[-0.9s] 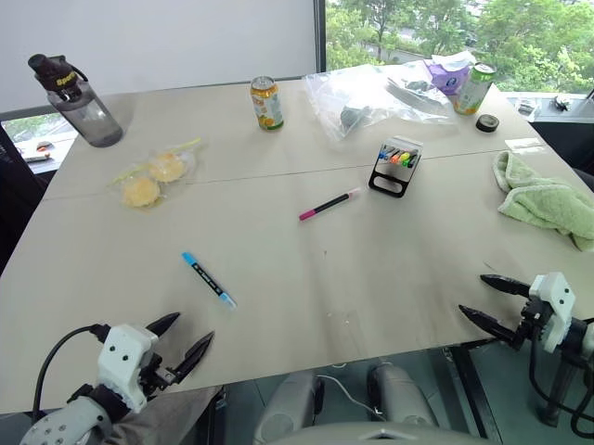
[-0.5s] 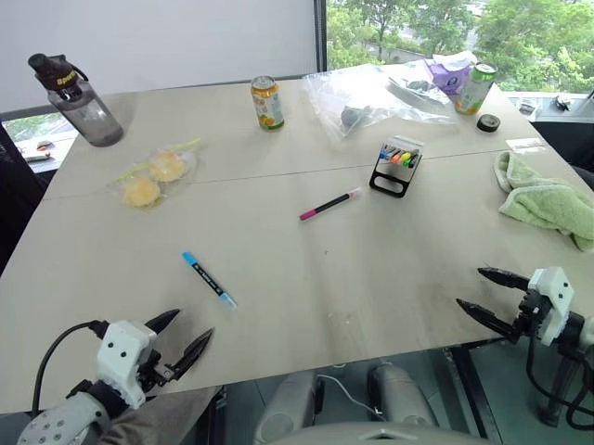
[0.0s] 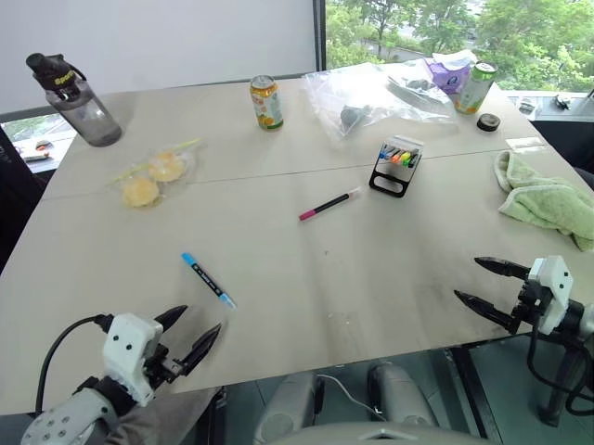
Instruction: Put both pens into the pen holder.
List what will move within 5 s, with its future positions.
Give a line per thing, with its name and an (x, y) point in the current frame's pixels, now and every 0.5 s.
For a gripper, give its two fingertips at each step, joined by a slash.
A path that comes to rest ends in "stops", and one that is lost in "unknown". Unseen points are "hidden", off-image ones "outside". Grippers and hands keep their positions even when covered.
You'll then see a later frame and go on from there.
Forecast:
black pen with blue cap: (209, 280) (209, 280) (207, 285) (202, 284) (265, 228) (327, 232) (332, 221) (353, 153) (369, 156) (377, 156) (390, 157)
left gripper: (187, 305)/(221, 323) (192, 276)/(227, 277) (192, 280)/(218, 275) (196, 284)/(207, 282) (264, 221)/(272, 222) (332, 223)/(337, 229) (330, 221)/(343, 232) (278, 197)/(311, 224) (278, 189)/(313, 216) (279, 186)/(314, 214) (290, 186)/(318, 215)
right gripper: (474, 259)/(454, 290) (447, 246)/(431, 286) (437, 244)/(421, 285) (429, 242)/(415, 284) (389, 218)/(373, 257) (336, 193)/(316, 204) (332, 197)/(322, 201) (342, 134)/(335, 145) (357, 133)/(351, 148) (374, 127)/(360, 159) (399, 155)/(374, 193)

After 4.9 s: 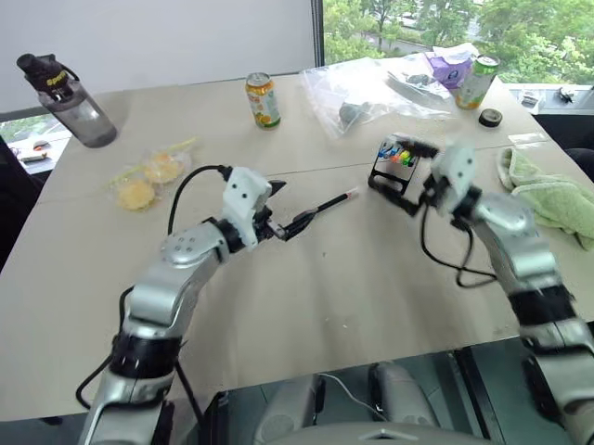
black pen with blue cap: (390, 157) (390, 157) (390, 157) hidden hidden (378, 155) hidden hidden hidden hidden (374, 151)
black pen with pink cap: (329, 204) (329, 204) (329, 206) (347, 198) (362, 190) (369, 154) (367, 143) (359, 156) (362, 158) (366, 156) (370, 153)
left gripper: (287, 182)/(316, 212) (304, 202)/(325, 226) (309, 213)/(318, 223) (333, 209)/(337, 213) (349, 204)/(355, 212) (323, 193)/(341, 214) (296, 180)/(324, 208) (285, 173)/(316, 200) (285, 177)/(317, 203) (283, 184)/(315, 210) (281, 191)/(313, 217)
right gripper: (394, 141)/(369, 181) (418, 210)/(394, 241) (420, 213)/(395, 243) (390, 176)/(375, 187) (373, 151)/(366, 150) (367, 122)/(359, 129) (352, 120)/(346, 132) (341, 139)/(338, 150) (347, 144)/(342, 157) (368, 159)/(353, 184) (390, 174)/(364, 212)

